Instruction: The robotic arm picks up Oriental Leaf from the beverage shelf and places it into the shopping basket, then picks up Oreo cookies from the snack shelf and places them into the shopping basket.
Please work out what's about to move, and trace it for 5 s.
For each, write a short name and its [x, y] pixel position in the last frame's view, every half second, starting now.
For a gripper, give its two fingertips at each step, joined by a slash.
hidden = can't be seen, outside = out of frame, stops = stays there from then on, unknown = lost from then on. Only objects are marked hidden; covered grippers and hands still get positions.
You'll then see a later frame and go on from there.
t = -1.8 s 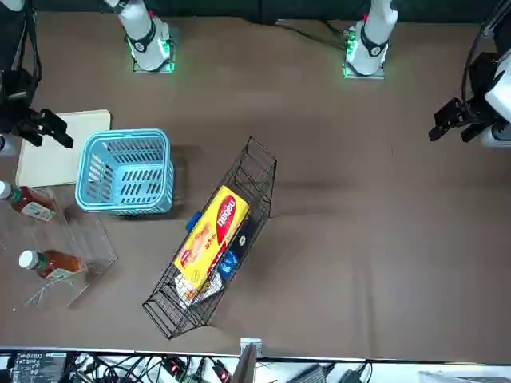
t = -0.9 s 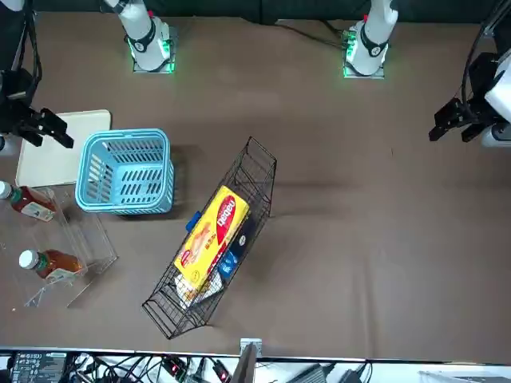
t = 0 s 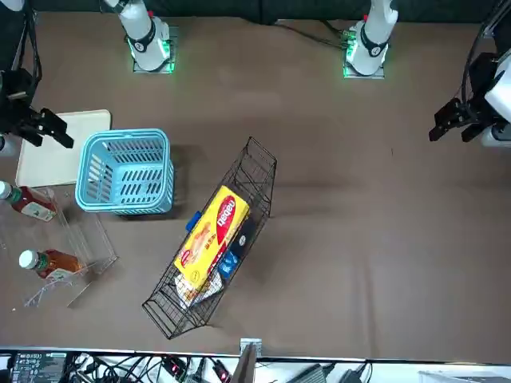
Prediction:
left gripper: [72, 146]/[40, 144] [69, 147]/[38, 145] [49, 148]/[16, 149] outside outside outside outside [12, 184]/[0, 192] [20, 187]/[0, 199] [26, 189]/[0, 205] [28, 190]/[1, 207]

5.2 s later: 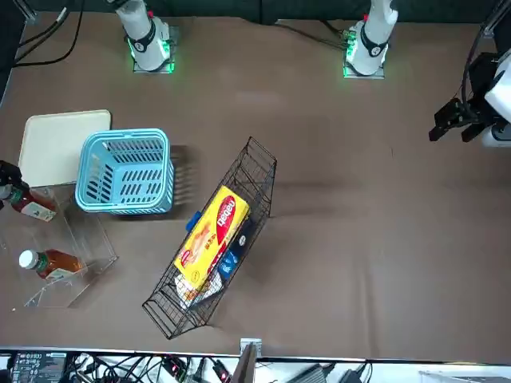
tea bottle with white cap: [28, 202] [27, 203] [27, 203] [22, 199] [23, 188] [27, 175] [32, 163] [52, 160] [76, 160] [99, 160] [109, 167]
left gripper: [28, 190]/[2, 207] [22, 191]/[7, 205] [22, 192]/[7, 206] [15, 187]/[2, 201] [14, 176]/[2, 189] [18, 163]/[4, 176] [22, 150]/[6, 163] [45, 149]/[30, 160] [73, 150]/[59, 160] [100, 151]/[88, 160] [110, 160]/[99, 168]

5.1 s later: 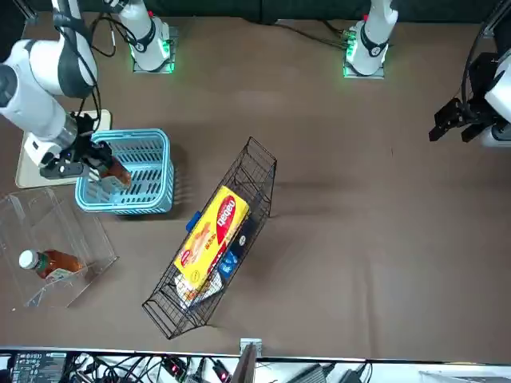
tea bottle with white cap: [110, 168] [122, 173] stops
left gripper: [111, 161]/[100, 170] [122, 167]/[112, 176] [128, 166]/[102, 175] [108, 163]/[82, 165] [94, 149]/[66, 150] [101, 149]/[73, 150] [125, 151]/[98, 159] [149, 153]/[122, 169] [166, 157]/[140, 178] [171, 163]/[146, 187] [176, 169]/[153, 196]

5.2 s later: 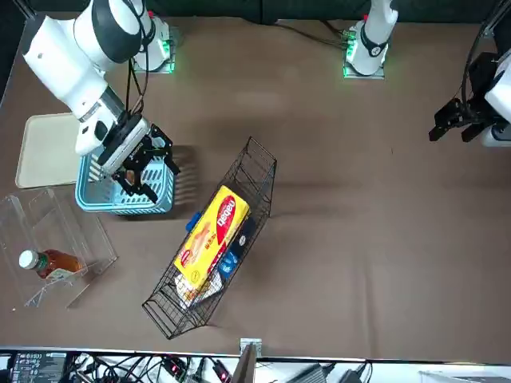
left gripper: [178, 172]/[156, 200] [182, 175]/[162, 205] [186, 184]/[168, 214] [189, 188]/[171, 217] [192, 191]/[175, 220] [196, 190]/[180, 220] [201, 193]/[183, 222] [197, 196]/[182, 225] [196, 197]/[180, 227] [198, 199]/[181, 229] [200, 204]/[184, 234]

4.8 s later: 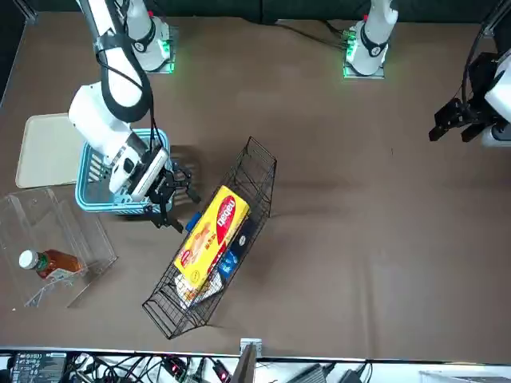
left gripper: [199, 201]/[182, 231] [202, 207]/[185, 237] [204, 212]/[188, 240] [204, 215]/[188, 241] [204, 217]/[189, 243] [204, 219]/[189, 243] stops

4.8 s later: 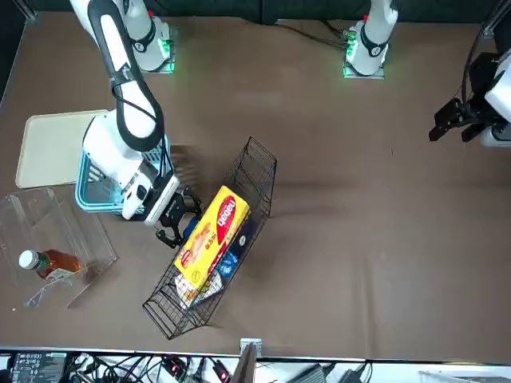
blue Oreo cookie box: [212, 248] [208, 248] [201, 243] [195, 237] [188, 231] [174, 216] [158, 201] [141, 187] [129, 175] [121, 165] [113, 155]
left gripper: [204, 221]/[190, 243] [200, 221]/[186, 243] [193, 217]/[180, 239] [187, 212]/[174, 235] [180, 207]/[168, 231] [166, 188]/[151, 214] [150, 173]/[134, 199] [133, 158]/[118, 186] [122, 149]/[106, 175] [117, 143]/[97, 164] [112, 137]/[89, 152]

